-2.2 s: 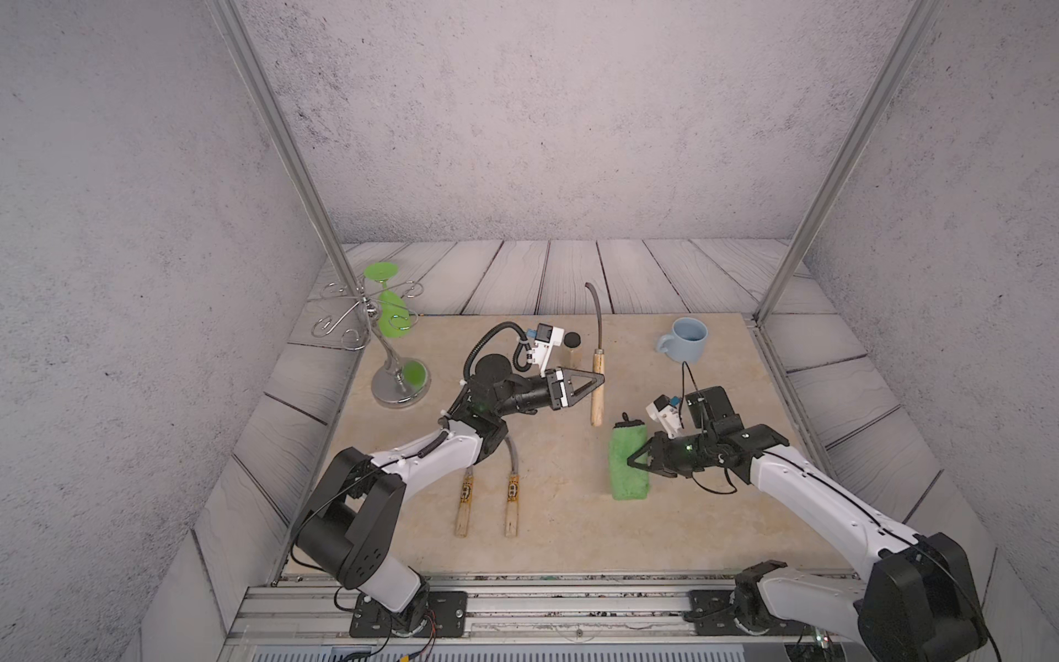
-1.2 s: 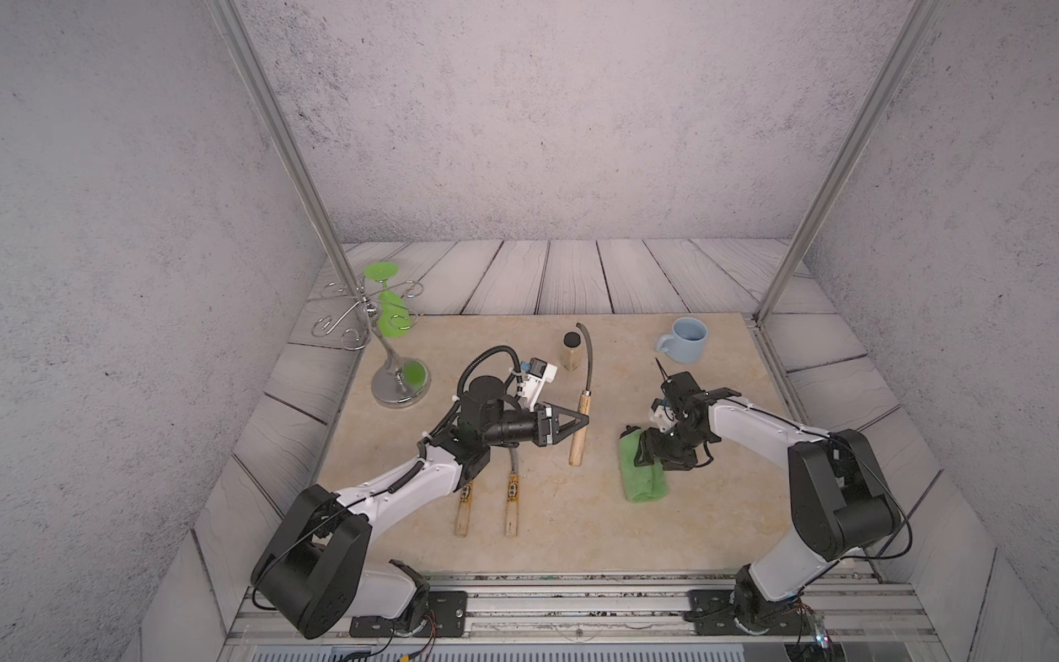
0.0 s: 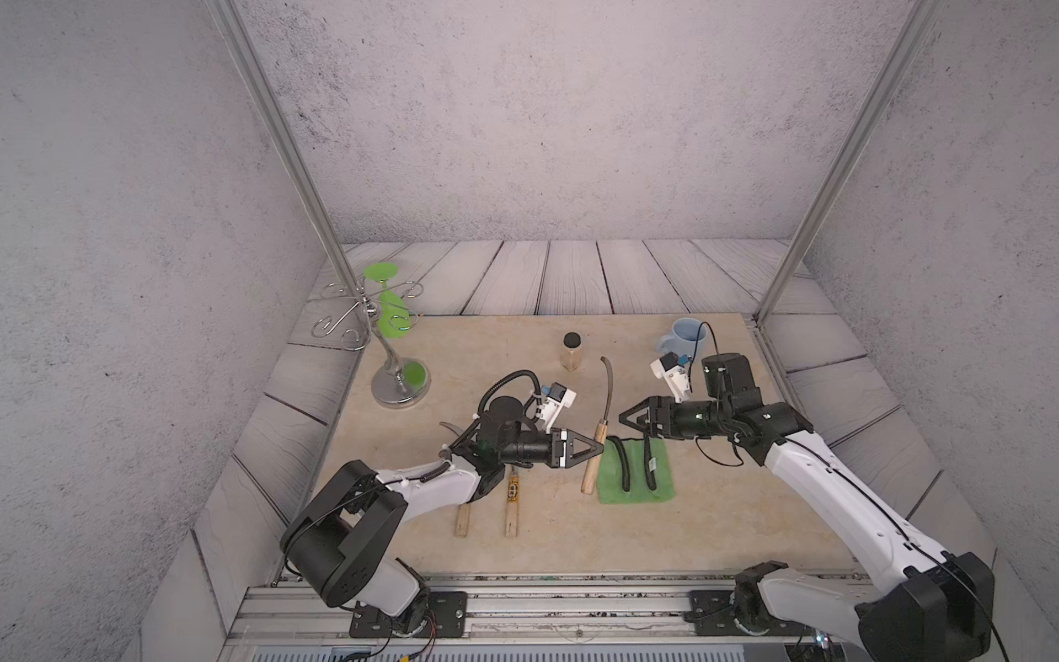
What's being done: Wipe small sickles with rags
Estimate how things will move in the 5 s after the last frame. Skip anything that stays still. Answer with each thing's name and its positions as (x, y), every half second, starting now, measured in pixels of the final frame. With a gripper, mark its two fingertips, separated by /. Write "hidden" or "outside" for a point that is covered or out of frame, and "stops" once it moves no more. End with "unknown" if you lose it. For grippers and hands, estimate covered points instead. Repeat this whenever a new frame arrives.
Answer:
small sickle with plain wooden handle: (601, 430) (609, 432) (609, 434) (619, 423) (617, 415) (607, 412) (601, 409) (562, 401) (552, 402) stops
robot's left gripper: (599, 447)/(603, 448) (609, 448)/(612, 449) (604, 450)/(610, 451) (593, 446)/(605, 452) (595, 445)/(612, 454) (605, 444)/(613, 448) (601, 437)/(607, 440) (565, 428)/(572, 429) (556, 433)/(563, 434) stops
robot's right gripper: (620, 418)/(637, 421) (605, 428)/(615, 429) (607, 427)/(612, 429) (615, 417)/(621, 420) (611, 410)/(617, 413) (601, 406)/(607, 410) (600, 412)/(618, 420) (624, 444)/(664, 448) (619, 463)/(660, 459) (614, 474)/(654, 470) (624, 472)/(633, 471)

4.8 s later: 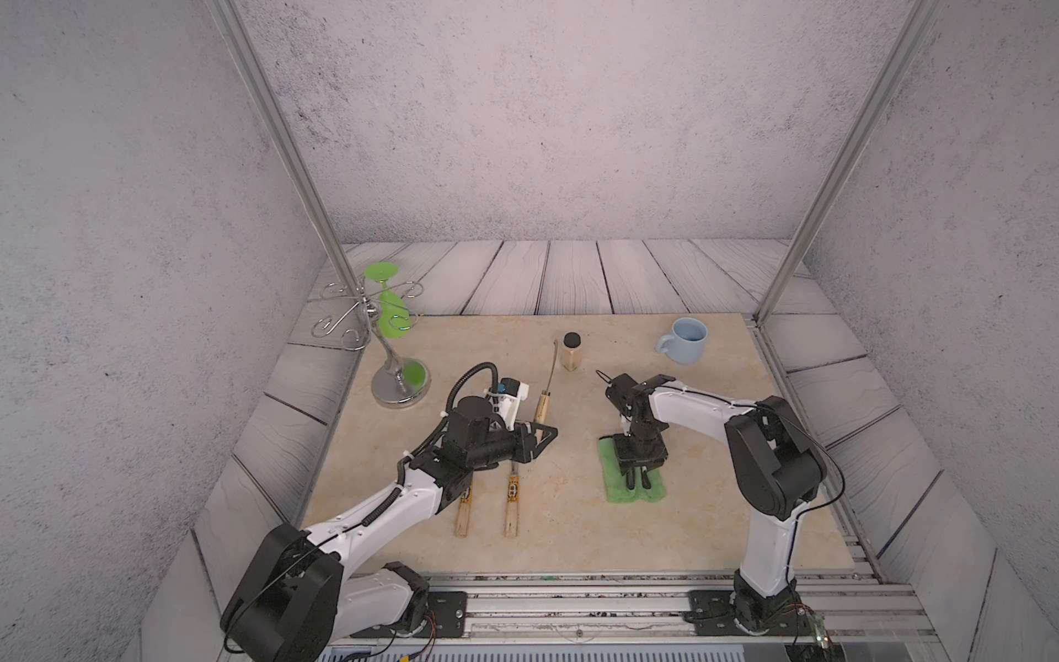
small sickle with plain wooden handle: (544, 399) (549, 405) (568, 419) (578, 421) (588, 423) (596, 422) (594, 415) (580, 404) (586, 420) (588, 429) (596, 432)
green rag with black trim: (632, 468) (619, 463) (630, 399) (626, 389) (621, 379) (615, 371) (607, 378) (618, 391) (632, 368) (624, 353) (611, 346)
robot's left gripper: (549, 430)/(556, 431) (556, 436)/(562, 437) (572, 455)/(578, 456) (582, 462)/(588, 465) (590, 465)/(597, 468) (600, 458)/(606, 461) (606, 450)/(613, 453) (595, 431)/(600, 433) (597, 456)/(603, 459) (600, 470)/(606, 473) (611, 472)/(617, 475)
robot's right gripper: (622, 473)/(642, 471) (618, 464)/(624, 464) (633, 402)/(637, 403) (628, 372)/(633, 374) (614, 375)/(619, 376) (610, 371)/(614, 372) (596, 385)/(600, 385) (611, 402)/(614, 401) (641, 367)/(645, 367) (623, 357)/(627, 358) (607, 349)/(610, 350)

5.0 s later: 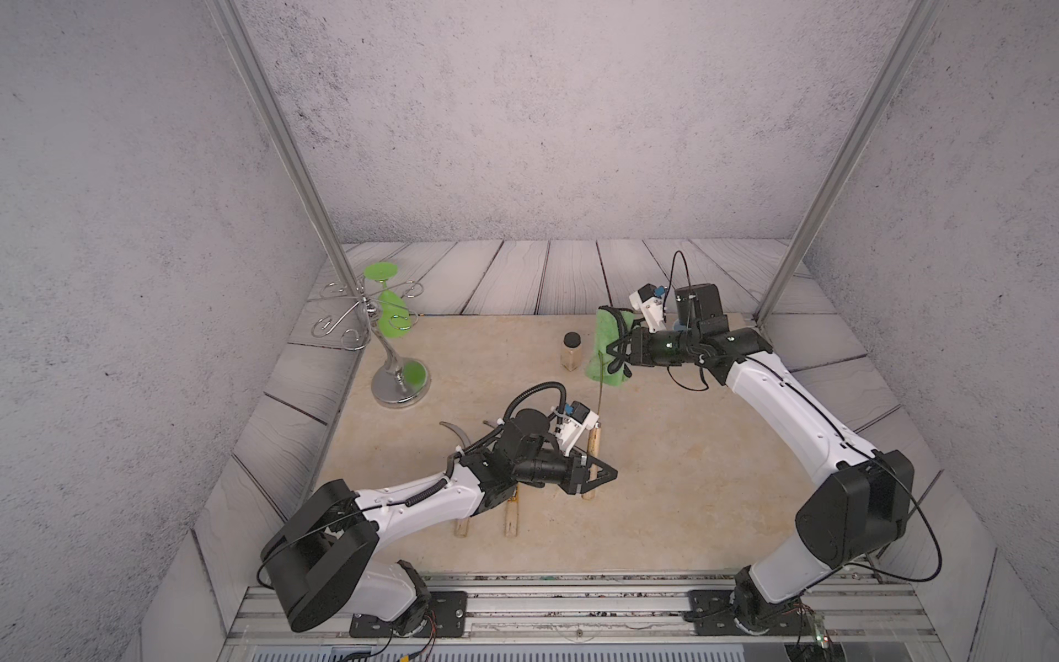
small sickle with plain wooden handle: (596, 432) (602, 429) (602, 419) (598, 408) (596, 415) (594, 422) (597, 425) (605, 417) (611, 407) (603, 411) (595, 419)
green rag with black trim: (611, 346) (611, 348) (616, 355) (617, 366) (616, 357) (616, 348) (614, 344) (613, 351) (616, 367) (622, 372) (626, 347)
robot's left gripper: (611, 472)/(617, 475) (618, 469)/(623, 472) (618, 457)/(623, 460) (616, 441)/(621, 443) (607, 429)/(612, 431) (609, 462)/(613, 465) (616, 467)/(620, 471) (625, 459)/(630, 462) (632, 447)/(636, 450) (626, 453)/(630, 456) (610, 462)/(615, 466)
robot's right gripper: (607, 349)/(610, 350) (605, 353)/(608, 353) (608, 363)/(611, 362) (605, 379)/(608, 378) (622, 399)/(625, 398) (625, 359)/(629, 359) (608, 344)/(612, 344) (609, 354)/(612, 354) (608, 374)/(612, 372) (616, 381)/(619, 380) (626, 354)/(631, 354)

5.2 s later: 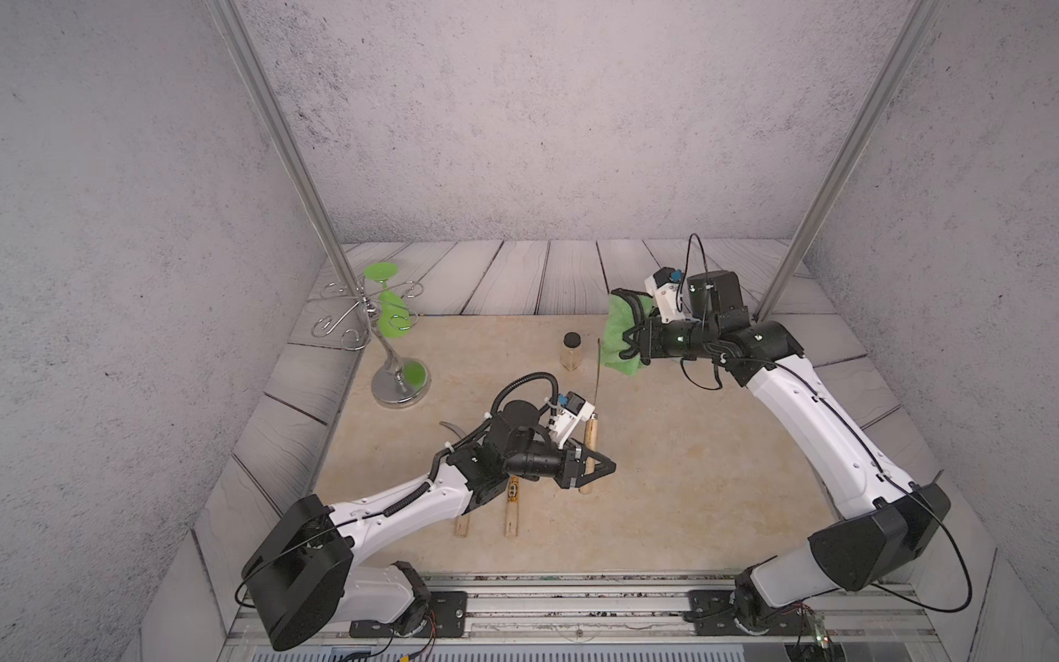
small sickle with plain wooden handle: (594, 422) (596, 422) (597, 412) (594, 397) (594, 388) (595, 379) (606, 378) (614, 383) (620, 386) (625, 397) (625, 397)
green rag with black trim: (627, 331) (612, 334) (612, 348) (609, 367) (648, 393) (685, 418) (691, 427) stops
robot's left gripper: (610, 464)/(615, 467) (613, 464)/(618, 467) (615, 453)/(620, 455) (613, 434)/(618, 436) (604, 411)/(610, 412) (596, 412)/(604, 414) (606, 415)/(614, 417) (611, 415)/(618, 418) stops
robot's right gripper: (624, 336)/(628, 336) (604, 341)/(607, 340) (603, 356)/(606, 355) (603, 378)/(605, 377) (660, 403)/(664, 402) (682, 421)/(688, 421) (687, 430)/(694, 430) stops

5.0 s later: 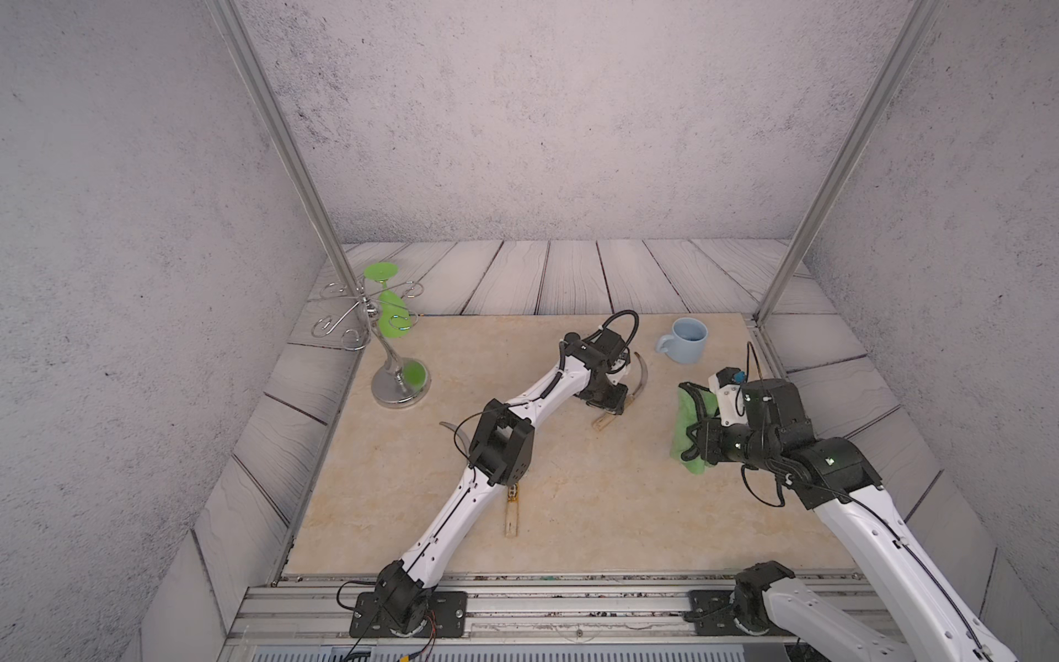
small sickle with labelled wooden handle: (511, 483) (511, 483) (511, 483) (511, 483) (512, 483) (516, 481) (529, 478) (568, 477) (598, 473) (629, 470) (653, 467)
green rag with black trim: (697, 427) (692, 428) (686, 433) (681, 437) (678, 437) (677, 437) (677, 436) (678, 429) (681, 432) stops
robot's left gripper: (611, 409)/(623, 414) (615, 379)/(631, 384) (529, 456)/(548, 463) (492, 513)/(517, 519) (497, 521)/(520, 526) (504, 526)/(518, 529) (500, 520)/(511, 522) (538, 524)/(549, 530) (594, 525)/(602, 534) (608, 516)/(616, 525) (614, 501)/(623, 509)
robot's right gripper: (689, 430)/(697, 431) (686, 432)/(695, 433) (678, 436)/(686, 436) (674, 440)/(682, 440) (670, 440)/(679, 441) (670, 440)/(679, 440) (669, 438)/(678, 438) (672, 431)/(681, 431) (679, 433)/(689, 433) stops

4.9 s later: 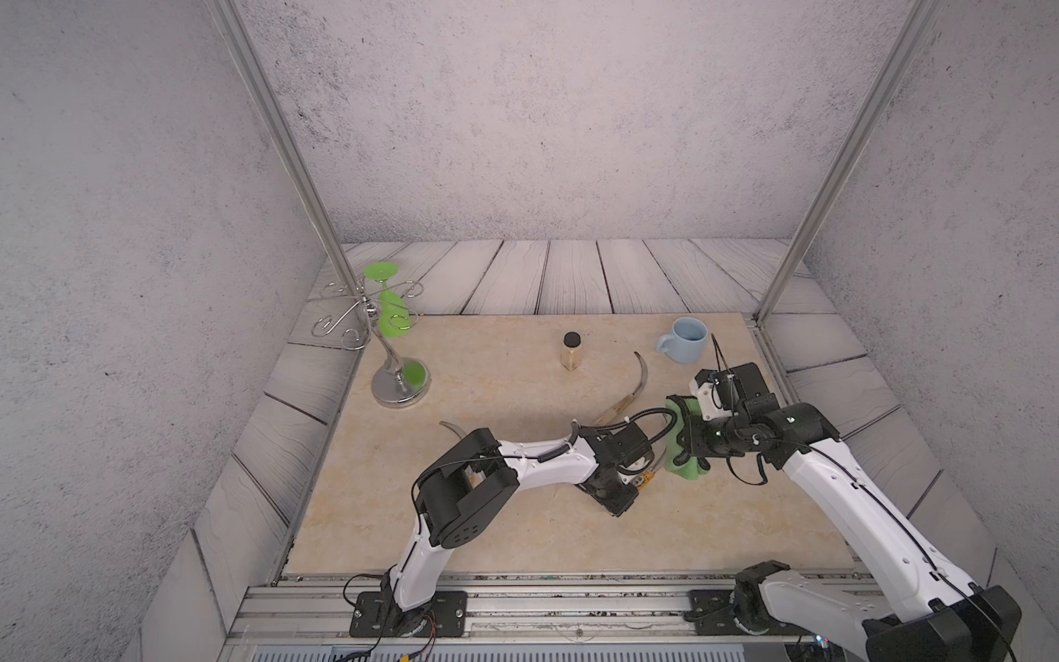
small sickle with labelled wooden handle: (654, 467) (652, 466) (651, 465) (648, 461) (645, 456) (644, 455) (645, 453) (643, 451) stops
green rag with black trim: (685, 437) (679, 444) (673, 450) (659, 453) (647, 452) (645, 458) (649, 454) (647, 456) (637, 477) (644, 453) (650, 435)
robot's left gripper: (614, 503)/(622, 510) (611, 498)/(623, 508) (611, 502)/(619, 508) (612, 499)/(621, 505) (613, 495)/(622, 500) (613, 496)/(622, 501) (615, 491)/(623, 496) stops
robot's right gripper: (679, 439)/(689, 440) (678, 442)/(688, 442) (667, 453)/(677, 454) (650, 453)/(659, 454) (631, 457)/(638, 459) (626, 464)/(633, 467) (650, 452)/(657, 454) (640, 458)/(647, 460) (627, 481)/(633, 483) (641, 456)/(647, 459) (644, 438)/(650, 440)

